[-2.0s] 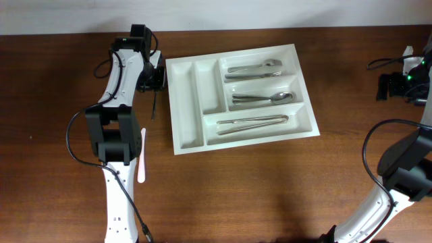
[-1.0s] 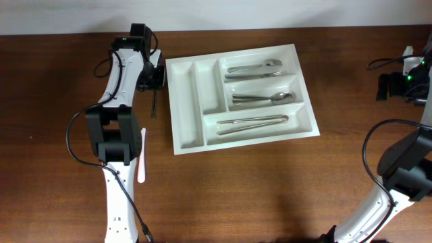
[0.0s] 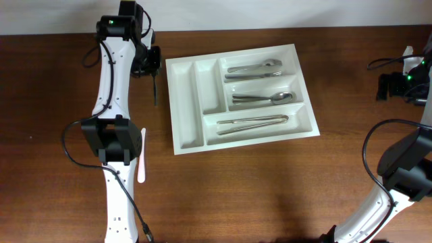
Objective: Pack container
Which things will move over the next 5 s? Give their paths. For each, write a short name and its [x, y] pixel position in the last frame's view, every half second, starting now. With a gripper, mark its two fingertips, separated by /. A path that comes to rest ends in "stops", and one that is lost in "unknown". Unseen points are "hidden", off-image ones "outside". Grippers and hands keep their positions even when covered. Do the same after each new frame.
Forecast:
small metal teaspoon: [155, 86] [170, 87] [184, 92] [183, 99] stops
robot's left gripper: [152, 73]/[159, 72] [172, 76]/[179, 75] [181, 77]/[189, 75] [177, 72]/[193, 69] [126, 72]/[149, 66] [107, 81]/[132, 77] [103, 95]/[128, 91] [94, 98]/[119, 93] [96, 98]/[121, 93] [95, 101]/[119, 96] [100, 100]/[123, 95]

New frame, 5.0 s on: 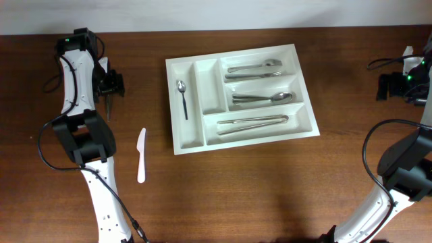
small metal teaspoon: [109, 104] [109, 104] [109, 104] [108, 103] [108, 103] [108, 103] hidden [154, 76] [154, 77] stops
robot's left gripper: [100, 100]/[123, 95] [97, 98]/[119, 93] [99, 101]/[121, 96] [104, 100]/[113, 98] [108, 99]/[109, 99] [109, 99]/[109, 99] [127, 71]/[127, 71] [179, 70]/[180, 70] [176, 72]/[192, 70] [125, 43]/[161, 40] [111, 124]/[148, 121]

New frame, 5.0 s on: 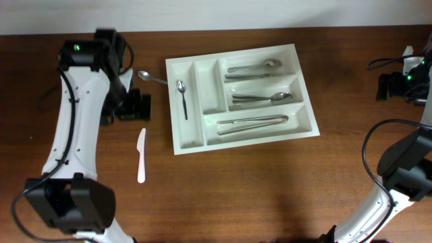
white plastic knife: [141, 155] [141, 155] [141, 155] [141, 155] [141, 155] [141, 155] [141, 155] [141, 155] [142, 153] [141, 126] [159, 79]
robot's left gripper: [111, 124]/[148, 121] [123, 159]/[155, 151] [130, 159]/[160, 150] [131, 156]/[161, 149] [128, 159]/[157, 153] [127, 158]/[156, 153] [127, 160]/[155, 155] [131, 160]/[155, 156] [142, 157]/[144, 157] [139, 129]/[141, 129] [155, 69]/[157, 68]

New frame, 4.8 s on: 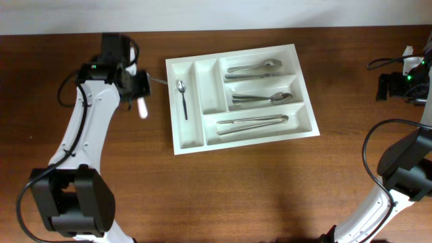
white plastic knife: [139, 90] [188, 61] [195, 72] [203, 83] [209, 92] stops
robot's left gripper: [139, 86]/[142, 86] [188, 58]/[191, 57] [207, 67]/[209, 66] [205, 76]/[210, 75] [197, 54]/[215, 52] [137, 59]/[160, 47] [115, 60]/[137, 48] [125, 77]/[138, 70] [126, 70]/[142, 65] stops

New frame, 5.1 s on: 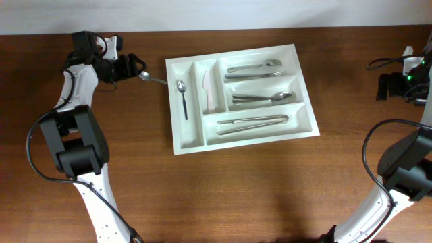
small metal teaspoon: [155, 80] [155, 80] [155, 80] [155, 80] [157, 80] [158, 79] [158, 78] [157, 77] [153, 71] [136, 56] [146, 71]
robot's left gripper: [129, 71]/[146, 66] [136, 76]/[152, 70] [137, 75]/[152, 70] [140, 75]/[150, 72] [142, 75]/[147, 73] [143, 74]/[146, 73] [144, 74]/[146, 73] [145, 73]/[145, 73] [139, 64]/[139, 64] [114, 48]/[114, 48] [129, 59]/[129, 59]

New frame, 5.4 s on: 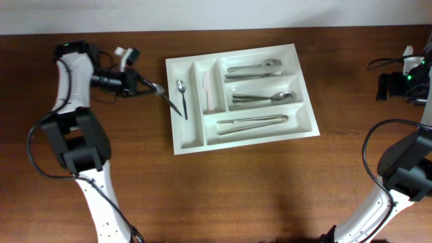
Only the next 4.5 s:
small metal teaspoon: [167, 99] [189, 123] stops
robot's left gripper: [158, 90]/[158, 90] [186, 108]/[186, 108] [181, 106]/[189, 111] [166, 60]/[186, 71] [101, 17]/[136, 33] [78, 48]/[126, 65] [86, 172]/[142, 189] [109, 192]/[151, 192] [104, 173]/[150, 182] [116, 136]/[157, 152]

